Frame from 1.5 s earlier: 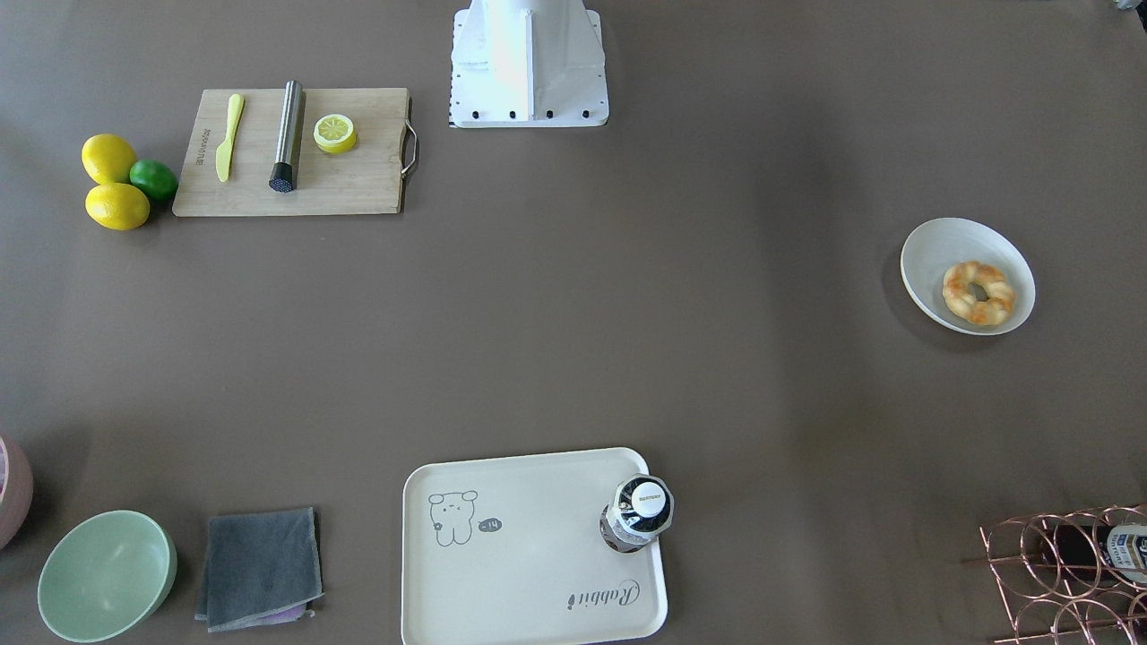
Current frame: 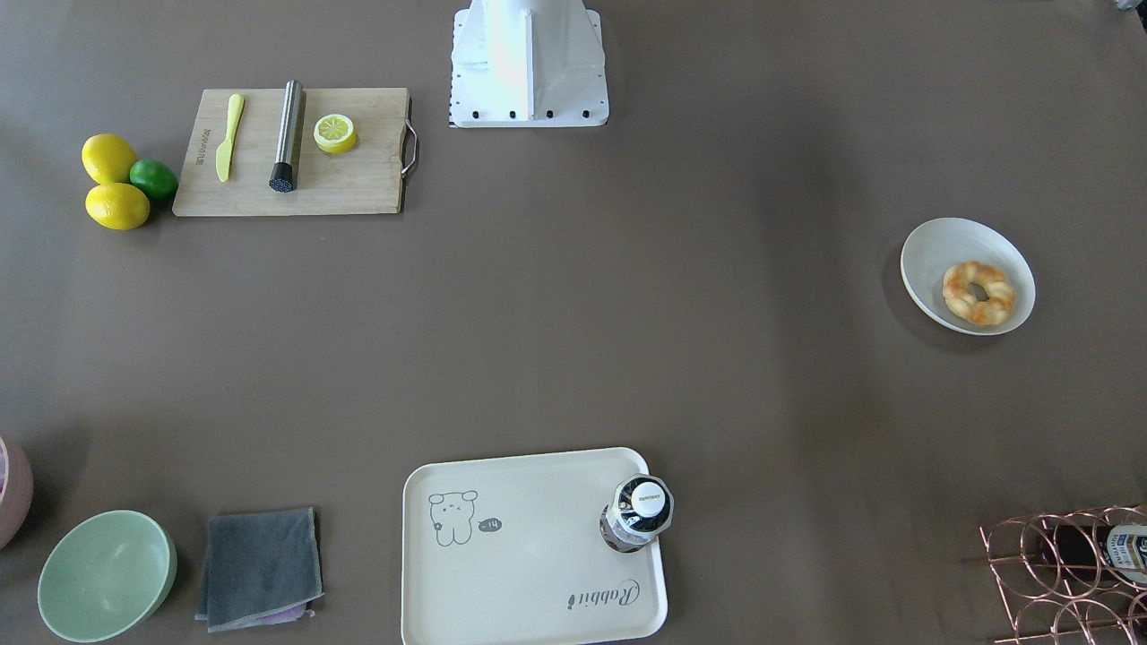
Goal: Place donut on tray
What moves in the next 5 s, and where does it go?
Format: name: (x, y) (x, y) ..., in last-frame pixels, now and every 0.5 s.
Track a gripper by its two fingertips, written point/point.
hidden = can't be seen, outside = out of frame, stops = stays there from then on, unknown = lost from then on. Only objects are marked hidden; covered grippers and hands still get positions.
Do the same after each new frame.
white shallow plate: (968, 276) (968, 276) (968, 276) (968, 276) (968, 276) (968, 276) (962, 277) (955, 277) (925, 276) (880, 274) (803, 276)
golden twisted donut: (979, 292) (979, 292) (979, 292) (979, 292) (979, 292) (979, 292) (970, 290) (958, 286) (929, 284) (888, 284) (816, 287)
robot's left gripper: outside outside outside outside/(1105, 221) (1080, 253)/(1031, 246) (1056, 267)/(1011, 260) (1041, 274)/(1011, 269) (1019, 276)/(1017, 276) (980, 271)/(979, 271) (945, 270)/(945, 269) (889, 277)/(888, 277)

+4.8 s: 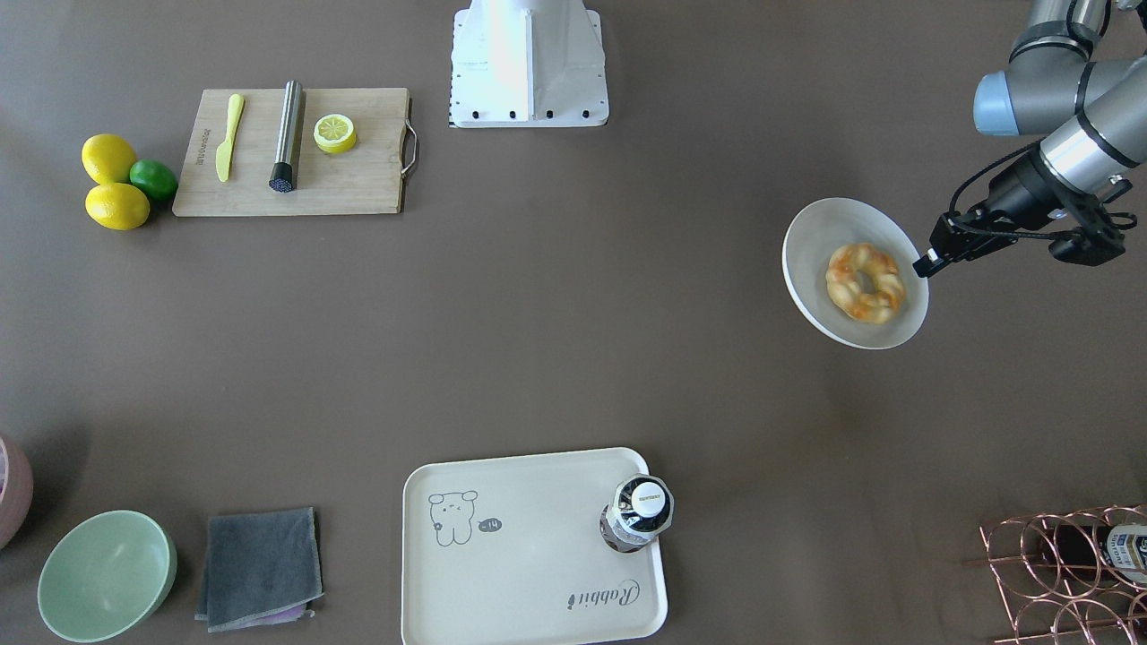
white shallow plate: (855, 272) (743, 281) (630, 290) (535, 287) (471, 263) (473, 267) (475, 271) (478, 275) stops
golden twisted donut: (866, 283) (758, 291) (651, 299) (558, 296) (496, 272) (498, 276) (500, 280) stops
robot's left gripper: (918, 272)/(917, 272) (849, 283)/(848, 283) (721, 289)/(720, 289) (622, 273)/(621, 273) (560, 249)/(559, 249) (557, 252)/(556, 252) (561, 255)/(560, 255) stops
robot's right gripper: outside outside (61, 311)/outside (226, 309)/(148, 323) (400, 283)/(333, 299) (445, 263)/(378, 282) (423, 274)/(357, 290) (407, 282)/(352, 294) (404, 288)/(357, 297) (410, 285)/(365, 295) (412, 283)/(375, 291)

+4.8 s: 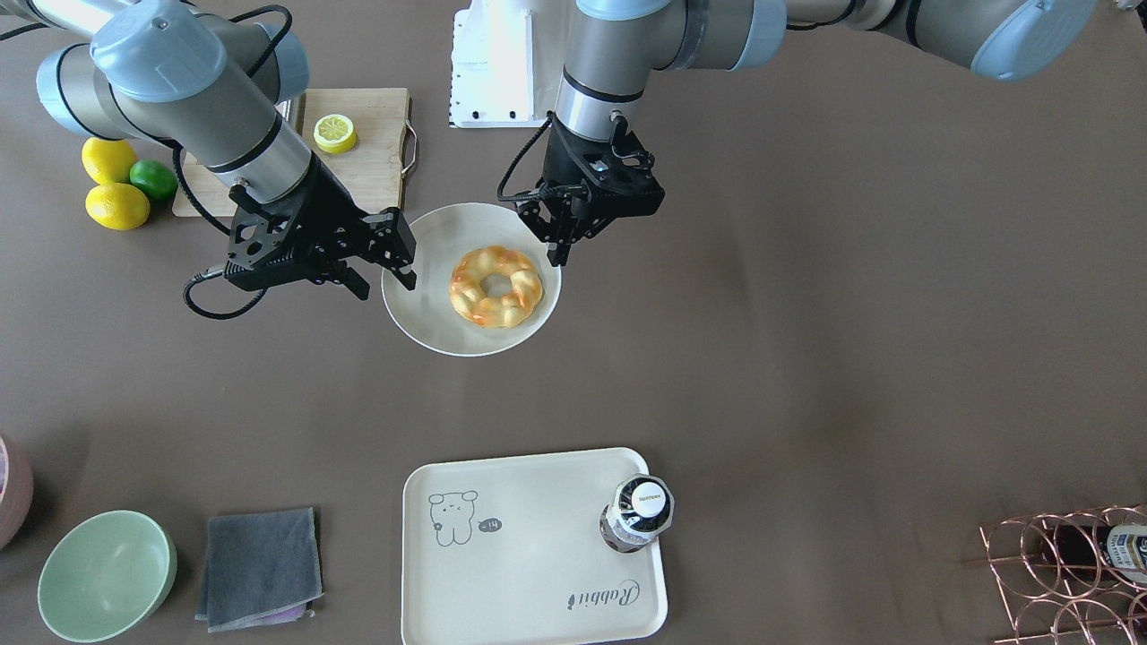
white shallow plate: (471, 279) (471, 282) (472, 284) (473, 287) (475, 291) (467, 303) (473, 367) (485, 455) (497, 542) (508, 559) (518, 558)
golden twisted donut: (496, 287) (495, 289) (498, 291) (505, 293) (512, 296) (506, 309) (511, 376) (521, 466) (532, 556) (539, 573) (546, 569)
robot's left gripper: (558, 261)/(557, 261) (557, 264)/(556, 264) (558, 269)/(557, 269) (560, 272)/(557, 272) (582, 274)/(541, 275) (602, 270)/(532, 272) (612, 277)/(542, 280) (635, 291)/(564, 295) (660, 306)/(587, 310) (684, 322)/(610, 327) (782, 331)/(708, 334)
robot's right gripper: (411, 284)/(369, 293) (410, 282)/(383, 288) (402, 284)/(394, 286) (401, 286)/(397, 287) (401, 287)/(397, 288) (397, 292)/(392, 292) (383, 342)/(379, 343) (405, 420)/(401, 419) (429, 512)/(426, 510) (447, 523)/(443, 521) (472, 517)/(440, 505)

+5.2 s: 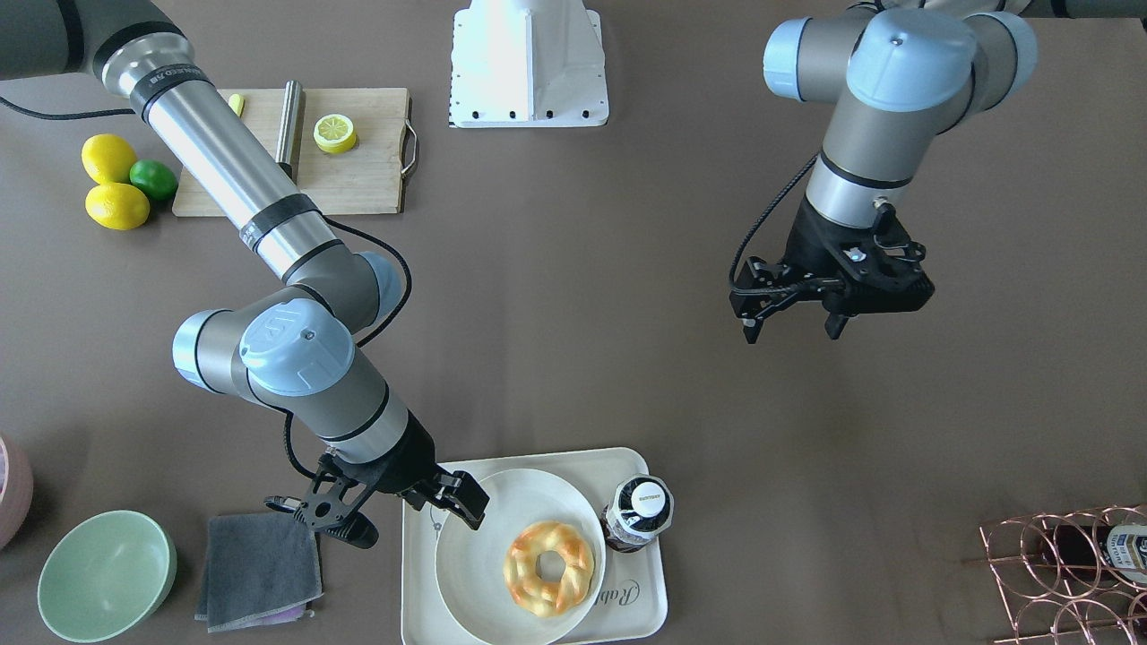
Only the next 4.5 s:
robot's left gripper: (824, 334)/(749, 337) (1017, 334)/(936, 337) (1087, 313)/(1007, 314) (1144, 296)/(1065, 297) outside/(1115, 291) outside outside outside outside outside
robot's right gripper: (473, 520)/(427, 504) (433, 507)/(372, 489) (289, 413)/(212, 397) (1, 309)/outside outside outside outside outside outside outside

